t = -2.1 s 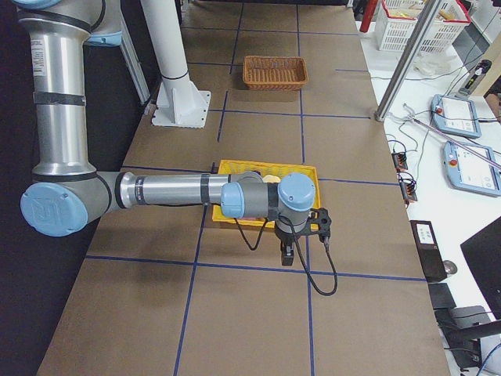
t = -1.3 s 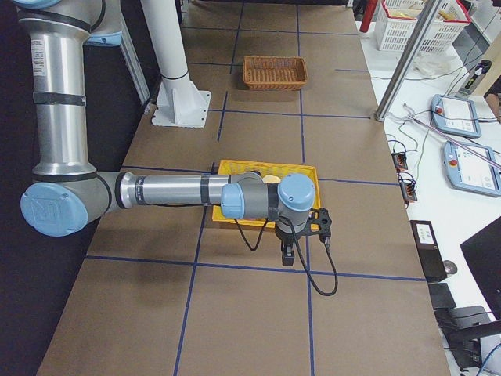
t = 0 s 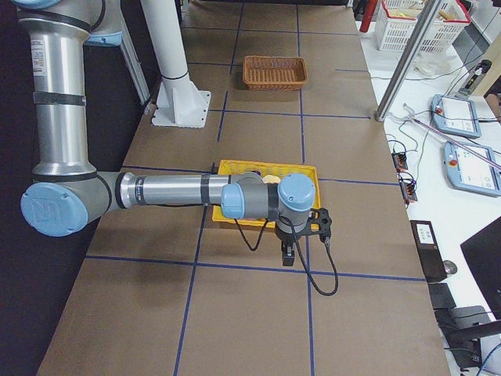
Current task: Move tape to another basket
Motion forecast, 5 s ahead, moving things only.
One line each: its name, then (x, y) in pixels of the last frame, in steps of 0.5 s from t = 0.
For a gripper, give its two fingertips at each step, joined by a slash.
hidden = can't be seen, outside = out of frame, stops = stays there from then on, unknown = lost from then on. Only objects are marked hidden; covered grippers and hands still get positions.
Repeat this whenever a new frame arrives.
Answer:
yellow tape roll: hidden hidden hidden (284, 202) (284, 202) (284, 202) (284, 202) (284, 202) (290, 180) (295, 157) (301, 134)
robot's right gripper: (285, 233)/(286, 261) (294, 220)/(295, 247) (306, 185)/(307, 208) (299, 182)/(301, 203) (294, 188)/(296, 208) (289, 196)/(290, 215) (286, 199)/(287, 218) (286, 203)/(287, 214) (286, 199)/(287, 204) (292, 172)/(293, 177) (299, 135)/(299, 140)

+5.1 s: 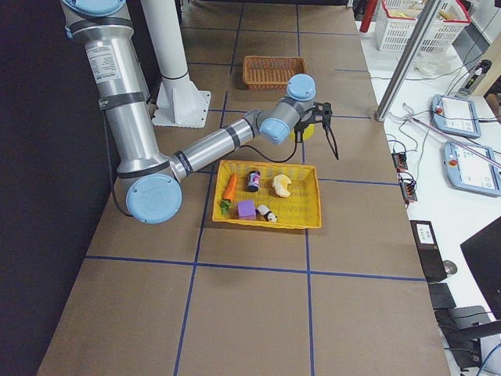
yellow tape roll: (302, 131) (296, 100) (285, 79) (271, 63) (261, 55) (252, 48) (244, 41) (237, 41) stops
robot's left gripper: outside/(297, 2) (305, 10)/(305, 14) (299, 26)/(302, 25) (286, 27)/(291, 20) (273, 23)/(279, 11) (264, 24)/(269, 8) (256, 28)/(261, 11) (247, 34)/(252, 16) (242, 37)/(248, 19) (239, 39)/(245, 21) (240, 38)/(244, 27)
robot's right gripper: (299, 131)/(299, 136) (295, 109)/(294, 113) (286, 90)/(285, 95) (273, 76)/(272, 80) (260, 61)/(260, 66) (252, 53)/(252, 58) (242, 50)/(241, 55) (237, 50)/(237, 55) stops

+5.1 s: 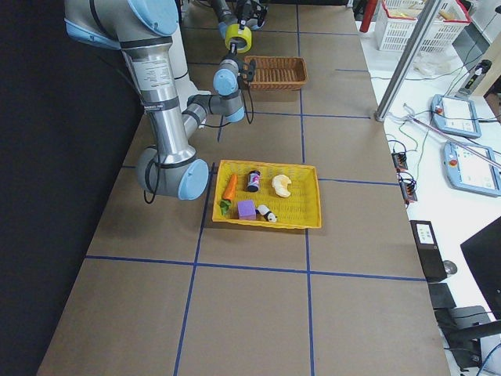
yellow tape roll: (238, 38) (246, 38) (253, 38) (260, 44) (267, 49) (273, 55) (273, 60) (273, 64) (272, 68) (271, 72) (271, 74)
robot's left gripper: (241, 37)/(243, 29) (242, 36)/(244, 32) (256, 35)/(257, 32) (268, 42)/(269, 40) (274, 49)/(274, 48) (275, 58)/(275, 58) (274, 66)/(274, 67) (271, 71)/(271, 73) (273, 68)/(272, 72) (280, 44)/(277, 53) (292, 22)/(289, 30)
robot's right gripper: (236, 46)/(234, 60) (237, 43)/(234, 63) (243, 46)/(240, 67) (268, 59)/(266, 80) (296, 88)/(296, 109) (307, 121)/(311, 140) (309, 141)/(316, 160) (307, 157)/(317, 176) (300, 178)/(311, 199) (291, 202)/(301, 226) (272, 226)/(278, 253)

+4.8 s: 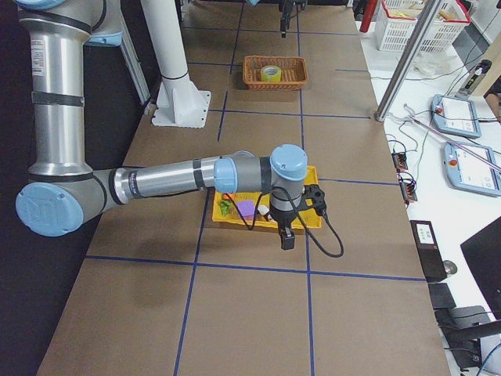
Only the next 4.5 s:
robot's left gripper: (288, 31)/(284, 39) (296, 11)/(293, 18) outside/(299, 4) outside outside outside stops
robot's right gripper: (279, 220)/(286, 245) (269, 234)/(273, 262) (270, 239)/(271, 268) (276, 236)/(278, 264) stops

